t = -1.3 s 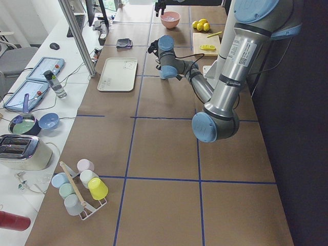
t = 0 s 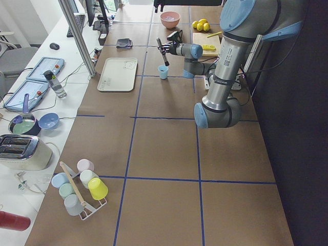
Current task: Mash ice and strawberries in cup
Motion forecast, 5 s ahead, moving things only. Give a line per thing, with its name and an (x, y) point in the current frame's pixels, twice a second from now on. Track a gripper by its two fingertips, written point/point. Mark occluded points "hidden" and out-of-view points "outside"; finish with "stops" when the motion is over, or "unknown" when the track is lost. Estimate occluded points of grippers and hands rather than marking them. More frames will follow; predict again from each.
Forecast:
metal muddler with black tip: (163, 52) (162, 53) (161, 54) (160, 56) (160, 57) (160, 58) (158, 53) (156, 45) (152, 70) (148, 96) (147, 119)
robot's left gripper: (158, 48)/(161, 46) (157, 45)/(159, 43) (156, 49)/(159, 47) (156, 52)/(158, 50) (155, 55)/(158, 53) (155, 56)/(158, 54) (155, 44)/(158, 43) (151, 39)/(154, 39) (147, 57)/(150, 57) (141, 90)/(143, 88) (139, 130)/(141, 126)

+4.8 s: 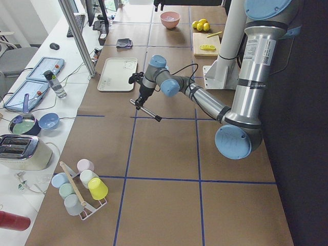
metal muddler with black tip: (146, 110) (148, 130) (151, 149) (153, 165) stops
robot's left gripper: (138, 110)/(140, 108) (142, 148)/(143, 145) (144, 165)/(145, 161) (146, 168)/(146, 164) (141, 169)/(144, 156) (134, 174)/(138, 158) (131, 178)/(136, 160) (136, 175)/(141, 157) (143, 173)/(146, 154) (144, 172)/(146, 153) (149, 177)/(152, 158)
robot's right gripper: (158, 14)/(163, 13) (158, 14)/(163, 13) (158, 14)/(163, 13) (158, 14)/(163, 13) (158, 14)/(163, 13) (160, 11)/(163, 9) (162, 5)/(164, 2) (166, 4)/outside (167, 2)/outside stops

